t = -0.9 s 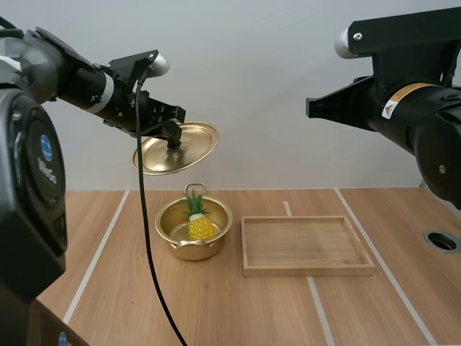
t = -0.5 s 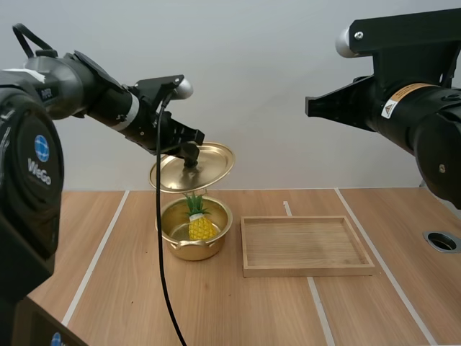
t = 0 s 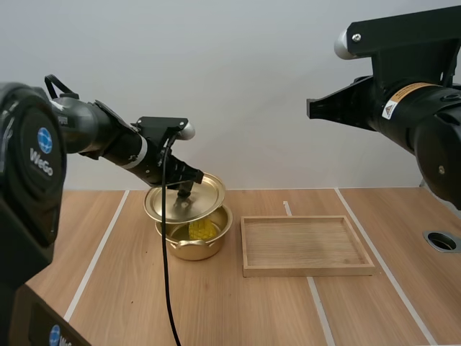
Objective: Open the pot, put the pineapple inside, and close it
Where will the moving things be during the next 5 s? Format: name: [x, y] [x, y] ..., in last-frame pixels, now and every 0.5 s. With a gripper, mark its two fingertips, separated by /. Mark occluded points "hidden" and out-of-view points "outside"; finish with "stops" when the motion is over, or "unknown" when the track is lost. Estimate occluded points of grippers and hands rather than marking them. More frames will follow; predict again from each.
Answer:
gold pot lid: [184, 197] [186, 203] [188, 212] [191, 218] stops
left gripper: [189, 187]/[183, 183] [190, 194]/[184, 190] [192, 202]/[186, 198] [196, 209]/[189, 205] [198, 210]/[192, 206] [200, 214]/[190, 201] [195, 181]/[184, 167] [190, 148]/[178, 132] [188, 121]/[155, 109] [186, 96]/[127, 88] [185, 71]/[99, 68]
right gripper: [308, 109]/[396, 105] [308, 109]/[396, 105] [308, 109]/[396, 105] [307, 107]/[396, 105] [307, 107]/[396, 105] [307, 107]/[396, 105] [307, 105]/[397, 102] [308, 102]/[397, 99] [308, 91]/[399, 89] [308, 79]/[401, 78] [308, 66]/[403, 67]

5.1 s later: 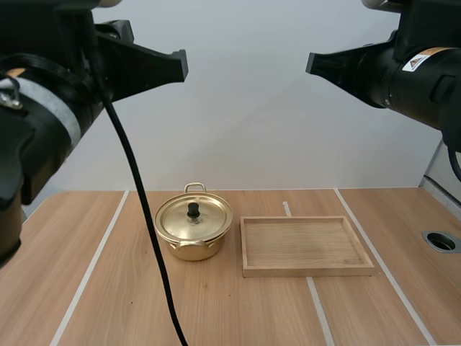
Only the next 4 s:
left gripper: [184, 66]/[94, 63] [179, 123]/[68, 124] [173, 179]/[43, 185] [171, 195]/[18, 203] [168, 213]/[8, 219] [175, 257]/[28, 249] [181, 286]/[48, 268] [181, 290]/[52, 270] [181, 290]/[52, 270]
right gripper: [308, 63]/[403, 65] [303, 118]/[407, 123] [297, 173]/[411, 182] [294, 188]/[413, 190] [291, 199]/[411, 200] [291, 247]/[416, 245] [289, 274]/[412, 273] [289, 287]/[409, 284] [290, 287]/[411, 281]

